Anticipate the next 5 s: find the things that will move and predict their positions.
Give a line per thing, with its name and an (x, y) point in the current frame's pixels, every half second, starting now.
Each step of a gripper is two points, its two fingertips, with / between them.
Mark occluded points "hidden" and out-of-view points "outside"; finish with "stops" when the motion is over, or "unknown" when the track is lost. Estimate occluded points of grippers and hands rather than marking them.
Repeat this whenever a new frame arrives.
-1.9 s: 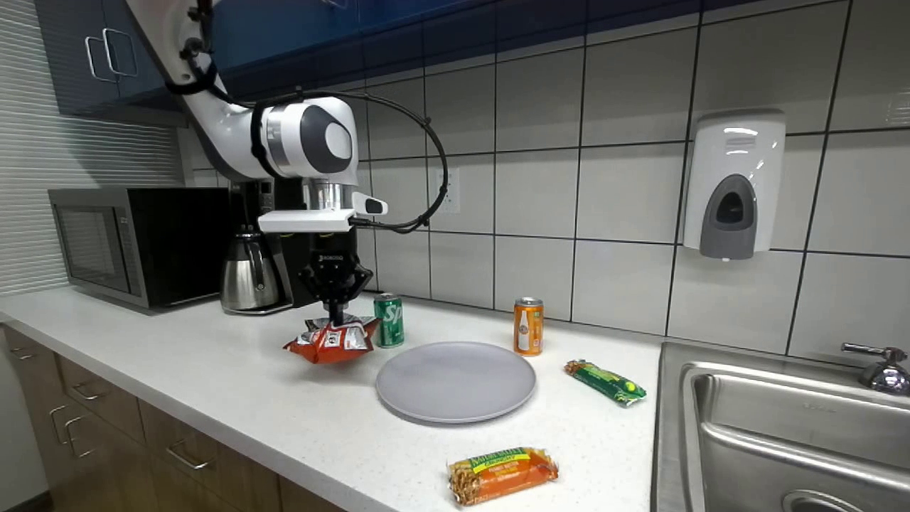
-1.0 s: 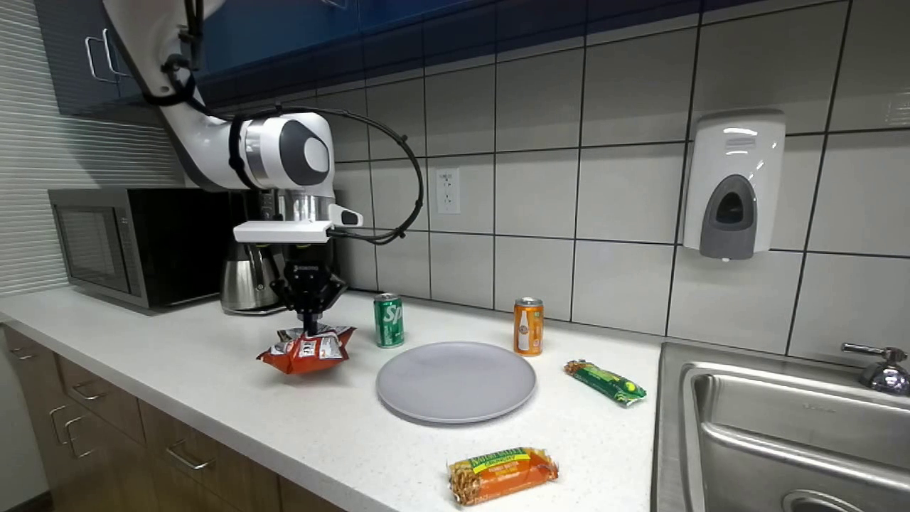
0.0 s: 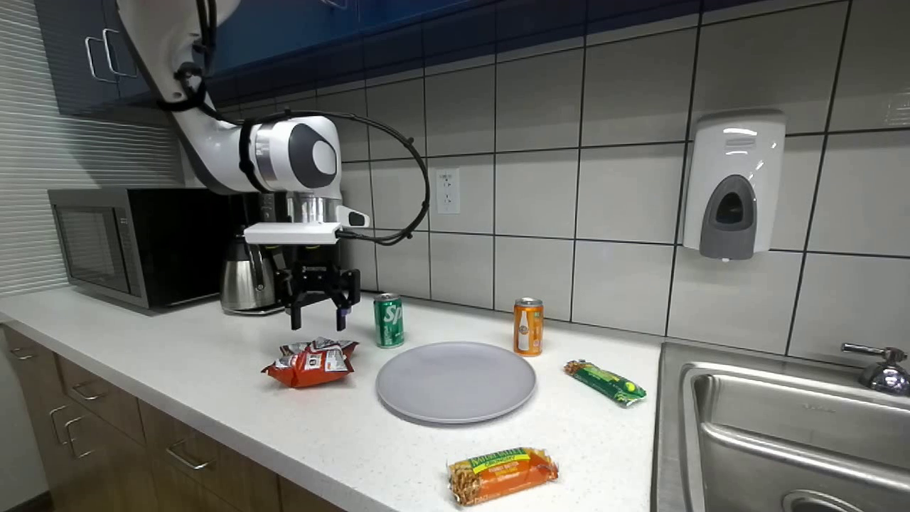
gripper: (340, 328)/(299, 328) (365, 319)/(317, 318) (400, 320)/(353, 319) (448, 327)/(399, 325) (489, 326)/(436, 326) (512, 325)/(458, 326) (538, 330)/(483, 333) (573, 337)/(518, 342) (596, 341)/(544, 348) (609, 346)/(558, 354) (622, 355)/(571, 363)

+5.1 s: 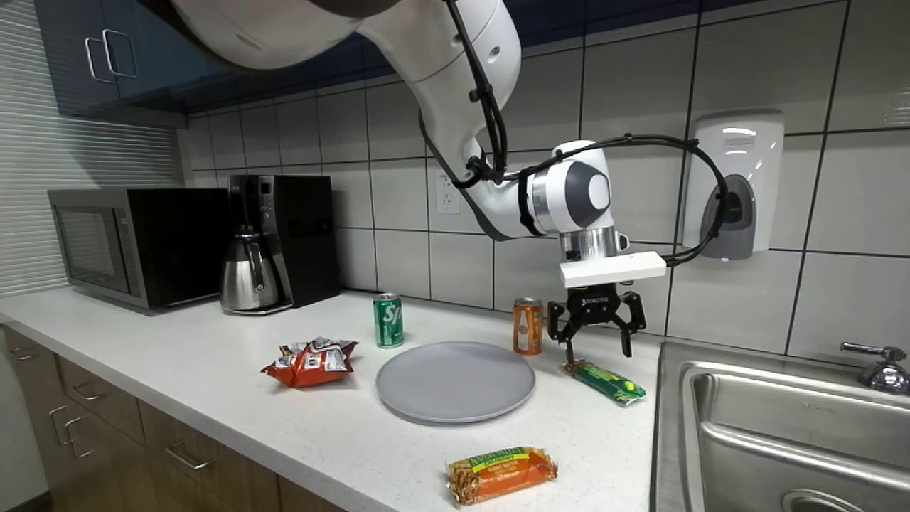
green granola bar: (606, 381) (606, 381) (606, 381) (606, 381) (607, 381) (608, 381) (602, 378) (586, 370) (570, 362) (538, 358) (504, 358)
gripper: (625, 358)/(574, 365) (630, 365)/(578, 371) (624, 384)/(573, 388) (627, 381)/(576, 385) (627, 379)/(579, 382) (614, 386)/(593, 387) (613, 384)/(591, 385) (606, 373)/(585, 375) (583, 366)/(562, 367) (545, 364)/(524, 365) (508, 362)/(487, 363)

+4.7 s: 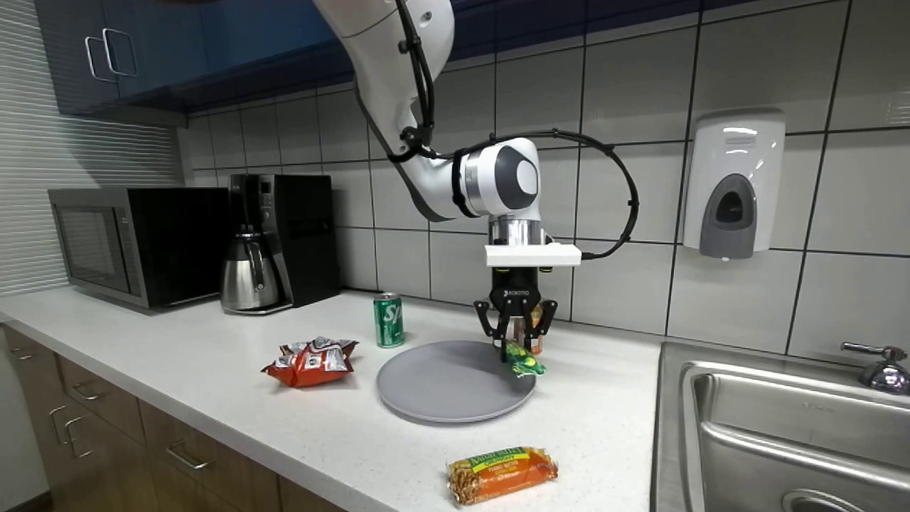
green granola bar: (520, 357) (490, 360) (484, 365) (481, 371) (481, 371) (481, 371) (481, 371) (481, 371) (481, 371) (481, 371) hidden
gripper: (527, 363)/(505, 364) (496, 364)/(475, 365) (490, 364)/(464, 365) (503, 356)/(454, 357) (510, 352)/(460, 352) (519, 348)/(467, 345) (514, 360)/(465, 353) (510, 371)/(463, 360) (497, 387)/(455, 368) (494, 414)/(454, 388) (499, 446)/(460, 412)

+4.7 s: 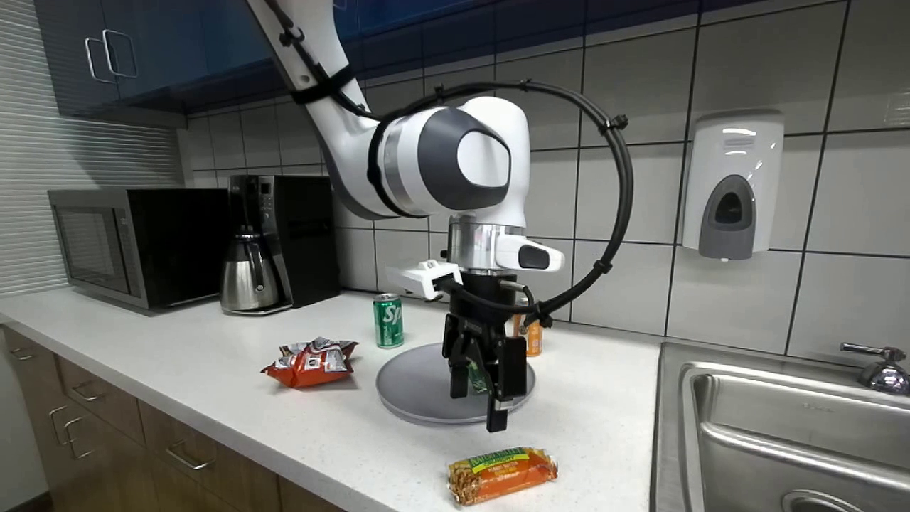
orange granola bar: (502, 475) (502, 475) (502, 475) (502, 475) (502, 475) (502, 475) (505, 477) (506, 462) (490, 432) (461, 403) (432, 383)
gripper: (496, 428)/(457, 398) (499, 461)/(461, 423) (508, 480)/(470, 435) (510, 477)/(475, 431) (509, 492)/(473, 444) (511, 498)/(476, 449) (505, 498)/(487, 470) (506, 484)/(491, 462) (494, 443)/(479, 425) (463, 413)/(447, 399) (436, 392)/(419, 381)

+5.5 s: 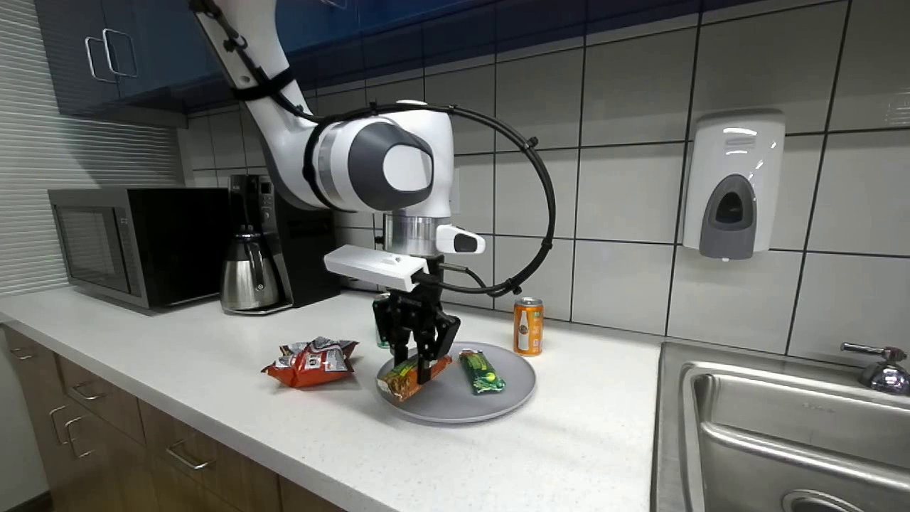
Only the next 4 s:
orange granola bar: (415, 374) (412, 374) (421, 381) (429, 387) (433, 391) stops
gripper: (423, 381)/(401, 373) (424, 378)/(399, 373) (435, 385)/(409, 383) (445, 392)/(418, 391) (451, 390)/(413, 389) (466, 375)/(409, 373) (466, 358)/(407, 357) (450, 352)/(389, 349) (427, 352)/(364, 347)

